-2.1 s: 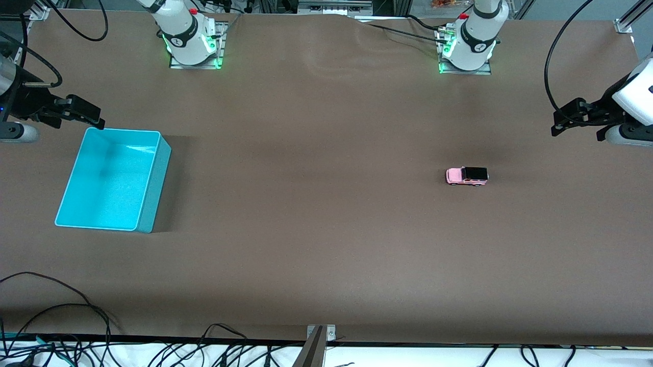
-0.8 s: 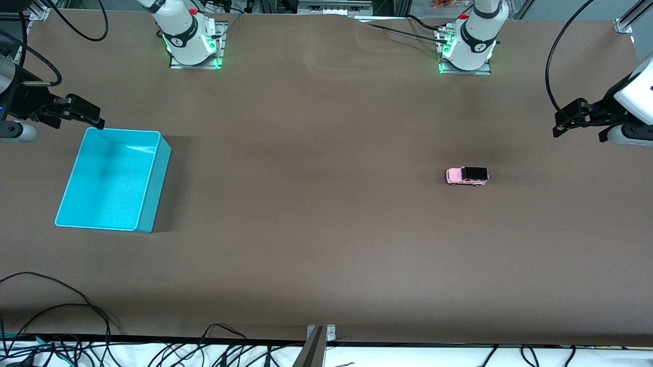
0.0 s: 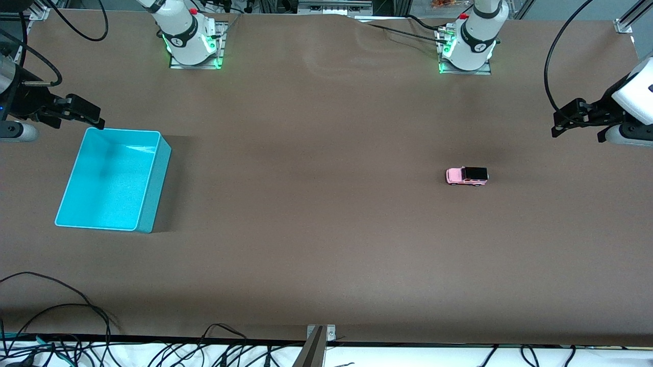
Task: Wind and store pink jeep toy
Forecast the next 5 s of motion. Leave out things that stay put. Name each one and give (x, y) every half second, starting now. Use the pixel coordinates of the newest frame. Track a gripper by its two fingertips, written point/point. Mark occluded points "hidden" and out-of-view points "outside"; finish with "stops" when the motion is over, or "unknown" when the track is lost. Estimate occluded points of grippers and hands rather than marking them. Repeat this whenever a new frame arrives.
robot's left gripper: (555, 133)/(597, 137) (556, 132)/(599, 137) (557, 132)/(601, 137) (548, 141)/(589, 146) (546, 143)/(586, 148) (537, 148)/(571, 167) (527, 162)/(551, 190) (504, 169)/(515, 198) (484, 171)/(487, 198) (474, 168)/(474, 194) (471, 165)/(471, 191)

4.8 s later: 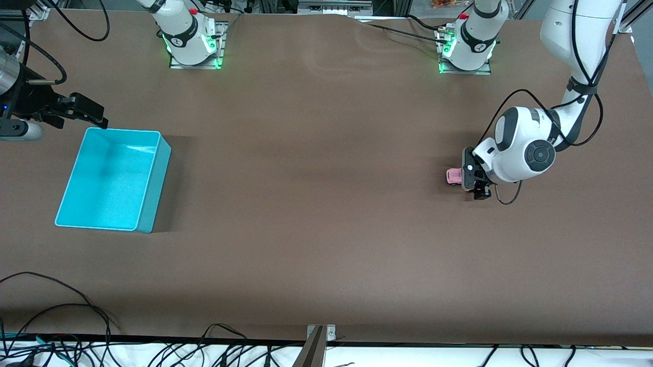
pink toy jeep with black roof: (467, 176) (467, 176) (467, 176) (471, 176) (487, 177) (512, 178) (539, 180) (558, 181) (558, 181) (531, 181) (480, 179)
robot's left gripper: (472, 165)/(472, 191) (470, 164)/(470, 189) (468, 168)/(468, 182) (469, 168)/(468, 182) (485, 170)/(485, 184) (517, 172)/(517, 186) (550, 175)/(550, 189) (559, 175)/(560, 189) (564, 174)/(566, 193) (588, 167)/(591, 194) (600, 156)/(611, 185)

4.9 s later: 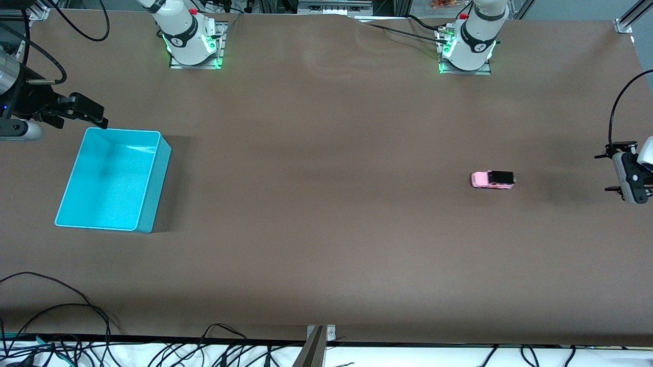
pink toy jeep with black roof: (493, 179) (423, 176) (333, 171) (241, 165) (193, 161) (186, 160) stops
robot's left gripper: (598, 158)/(608, 187) (602, 149)/(620, 176) (594, 141)/(619, 164) (586, 138)/(619, 156) (580, 138)/(616, 153) (578, 140)/(616, 153) (563, 142)/(607, 152) (560, 124)/(602, 131) (559, 119)/(601, 126) (563, 120)/(606, 126) (569, 123)/(612, 128)
robot's right gripper: (65, 125)/(104, 125) (65, 125)/(104, 125) (65, 125)/(104, 125) (65, 125)/(104, 125) (65, 125)/(104, 125) (65, 125)/(104, 125) (65, 125)/(104, 125) (69, 125)/(108, 124) (73, 130)/(112, 129) (66, 131)/(104, 133) (93, 139)/(127, 142)

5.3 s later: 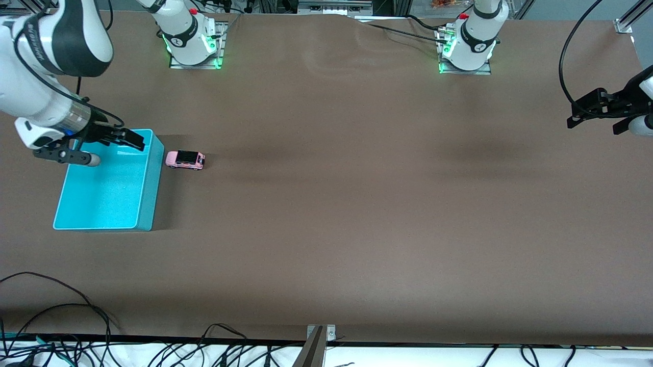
robot's right gripper: (111, 143)/(142, 148) (141, 145)/(167, 154) (162, 148)/(181, 165) (175, 150)/(185, 171) (185, 148)/(188, 172) (180, 148)/(182, 172) (179, 148)/(182, 172) (181, 153)/(183, 169) (181, 154)/(183, 169) (174, 160)/(176, 175) (171, 158)/(175, 174)

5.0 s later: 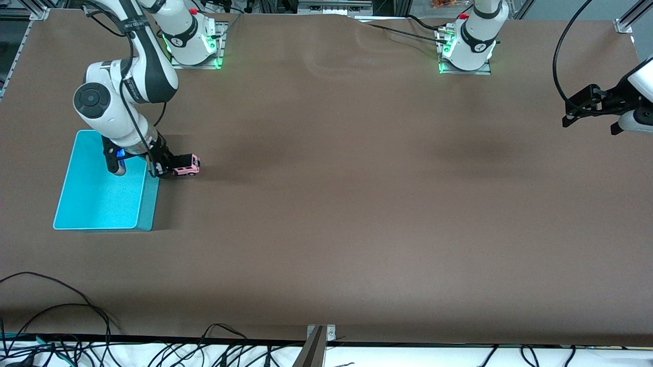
pink toy jeep with black roof: (179, 166) (155, 160) (120, 156) (116, 159) (112, 162) stops
robot's right gripper: (171, 158)/(175, 174) (144, 156)/(155, 168) (108, 155)/(123, 163) (96, 160)/(113, 162) (99, 164)/(117, 166) (97, 163)/(123, 165) (87, 155)/(116, 159) (74, 139)/(106, 147) (61, 124)/(96, 131) (61, 126)/(97, 131) (62, 130)/(100, 131)

